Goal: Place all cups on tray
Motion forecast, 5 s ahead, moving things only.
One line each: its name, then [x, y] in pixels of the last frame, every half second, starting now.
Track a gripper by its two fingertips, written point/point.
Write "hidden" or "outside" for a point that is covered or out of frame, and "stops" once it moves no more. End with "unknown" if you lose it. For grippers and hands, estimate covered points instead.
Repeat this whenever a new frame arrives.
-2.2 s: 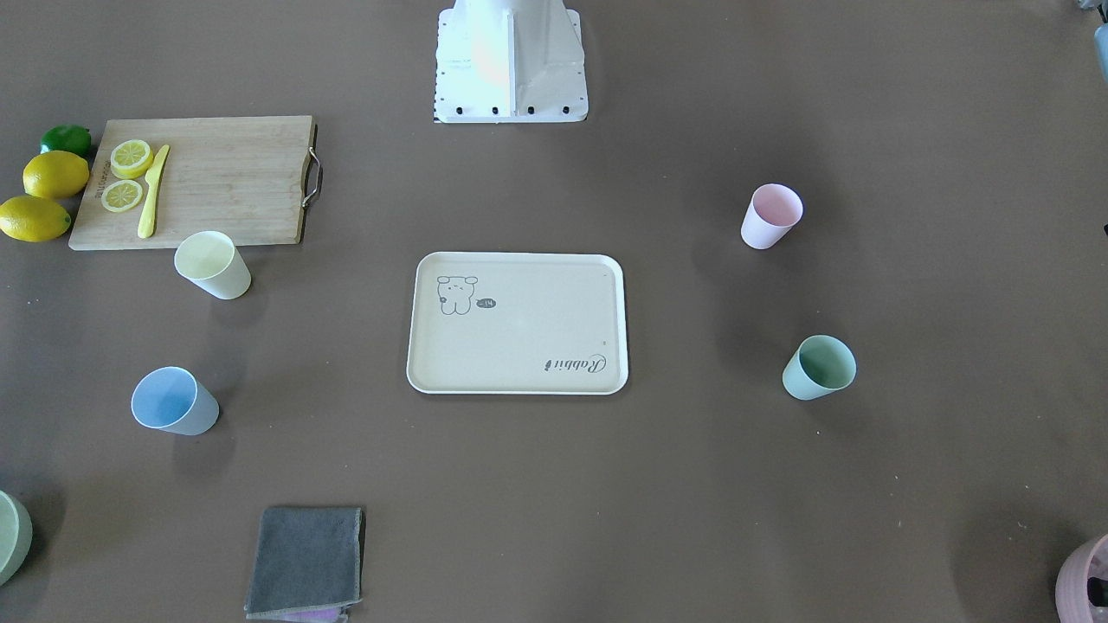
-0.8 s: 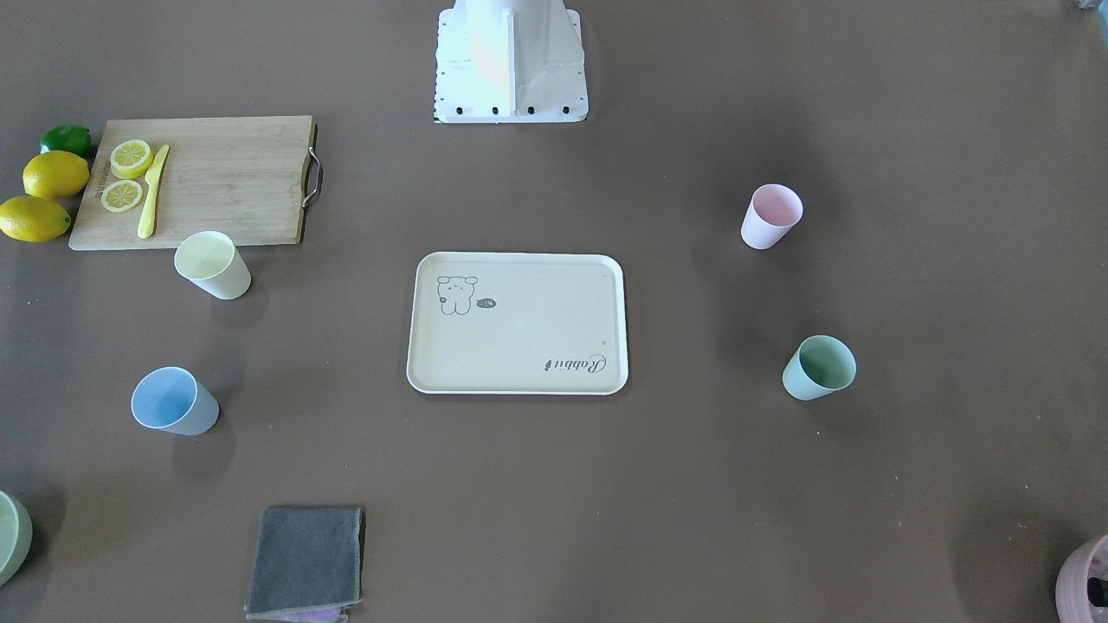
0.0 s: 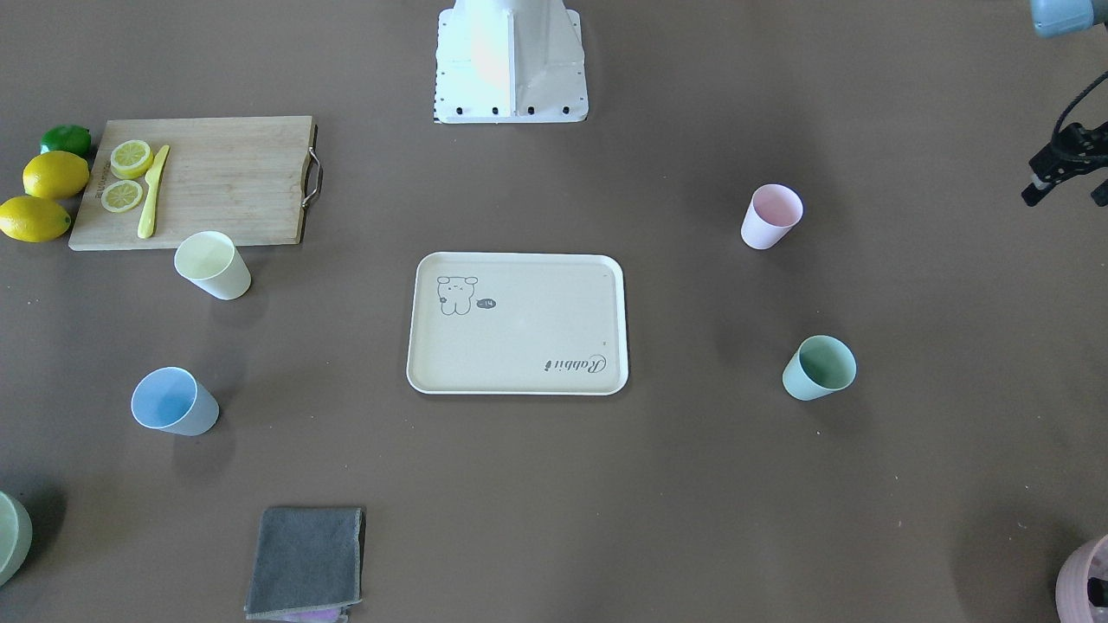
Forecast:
pale yellow cup: [211, 265] [211, 265] [211, 265] [239, 265] [275, 265] [312, 265] [372, 267] [444, 270] stops
pink cup: [770, 216] [770, 216] [770, 216] [770, 216] [770, 216] [770, 216] [770, 216] [770, 216] [708, 232] [645, 249] [605, 263]
robot's left gripper: [1094, 203]/[1029, 202] [970, 206]/[911, 208] [897, 206]/[841, 209] [859, 208]/[805, 212] [826, 206]/[774, 212] [815, 213]/[770, 219] [827, 210]/[783, 215] [809, 206]/[772, 209] [764, 207]/[762, 208] [674, 228]/[672, 228] [620, 265]/[618, 265]
robot's right gripper: outside [83, 262]/[16, 272] [171, 264]/[107, 274] [214, 265]/[156, 275] [209, 273]/[197, 275] [264, 279]/[262, 280] [379, 266]/[377, 266] [426, 275]/[424, 276] [442, 273]/[424, 275] [384, 268]/[321, 273] [261, 343]/[192, 346]

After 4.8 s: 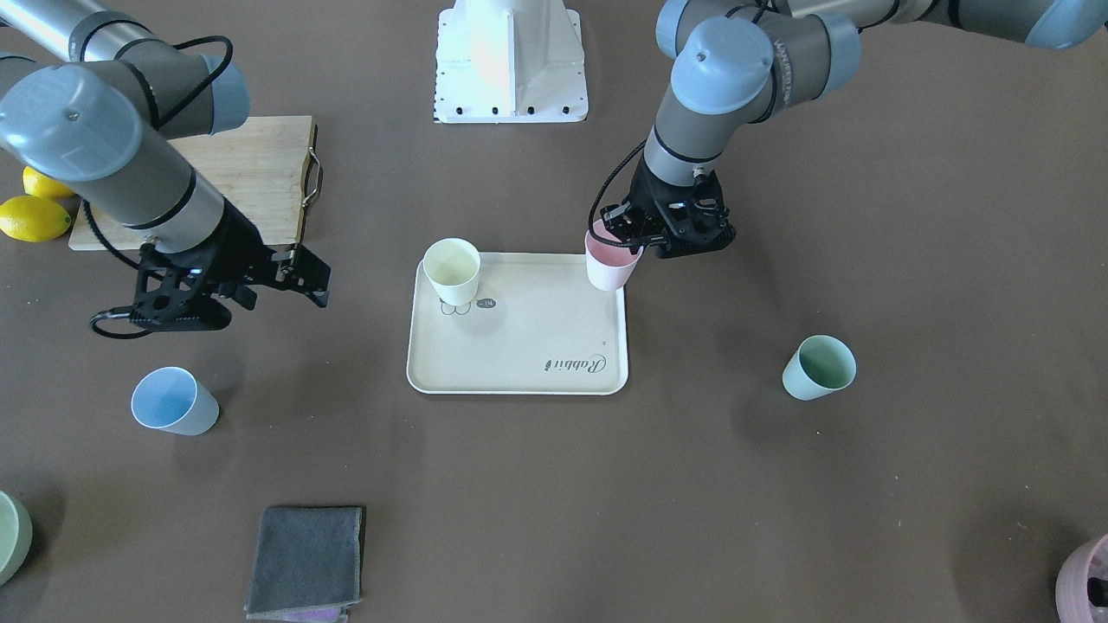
pink cup: [611, 258] [598, 268] [584, 279] [573, 287] stops
blue cup: [175, 401] [175, 401] [175, 401] [192, 398] [280, 378] [368, 358] [417, 347] [463, 338] stops
green cup: [819, 367] [819, 367] [819, 367] [819, 367] [819, 367] [819, 367] [819, 367] [819, 367] [747, 361] [675, 355] [623, 348]
robot's left gripper: [637, 248]/[636, 249] [607, 275]/[605, 275] [594, 281]/[586, 283] [674, 258]/[611, 268] [827, 289]/[756, 290] [910, 334]/[840, 330] [914, 365]/[848, 362] [881, 367]/[826, 366] [838, 367]/[829, 366] [736, 354]/[735, 354] [626, 340]/[625, 341]
robot's right gripper: [325, 300]/[259, 303] [190, 382]/[117, 387] [154, 402]/[81, 406] [161, 392]/[134, 393] [215, 396]/[212, 396] [372, 349]/[369, 349] [442, 320]/[440, 319] [451, 325]/[438, 325] [446, 322]/[384, 322] [364, 337]/[295, 338] [296, 348]/[226, 351]

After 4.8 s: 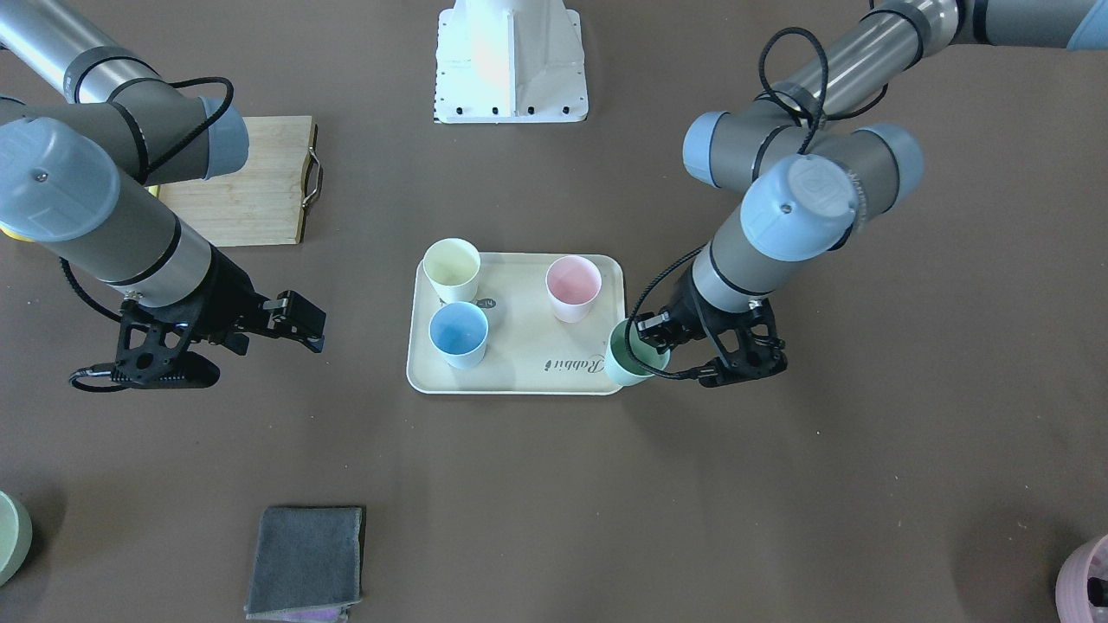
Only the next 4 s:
green cup: [635, 351] [608, 345] [581, 339] stops
robot's left gripper: [665, 347]/[664, 347] [603, 335]/[601, 335] [654, 337]/[615, 342] [865, 323]/[795, 323] outside/[1033, 288] outside outside stops
robot's right gripper: [320, 346]/[251, 348] [286, 347]/[217, 350] [236, 354]/[165, 356] [121, 352]/[48, 358] outside outside outside stops

